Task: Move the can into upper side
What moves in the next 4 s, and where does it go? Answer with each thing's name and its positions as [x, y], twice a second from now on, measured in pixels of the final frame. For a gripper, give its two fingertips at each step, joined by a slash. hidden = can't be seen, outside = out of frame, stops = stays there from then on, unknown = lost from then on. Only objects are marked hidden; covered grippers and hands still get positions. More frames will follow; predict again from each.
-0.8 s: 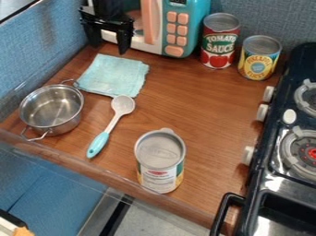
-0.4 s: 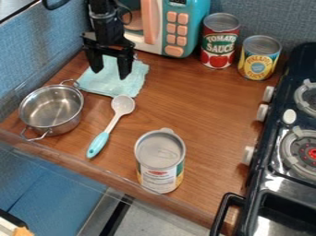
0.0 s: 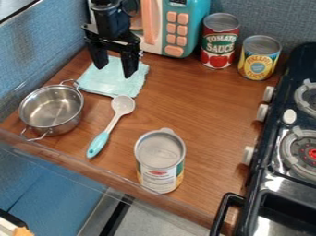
green and yellow can with white label: [160, 161] [160, 161] [160, 161] [160, 160] [176, 148] [191, 113] [206, 86] [209, 83] [210, 82]
black robot gripper: [101, 68]/[128, 77] [99, 107]/[131, 124] [99, 158]/[134, 183] [109, 183]/[146, 207] [138, 168]/[175, 187] [161, 131]/[197, 145] [179, 104]/[213, 114] [166, 113]/[200, 124] [144, 110]/[180, 121]

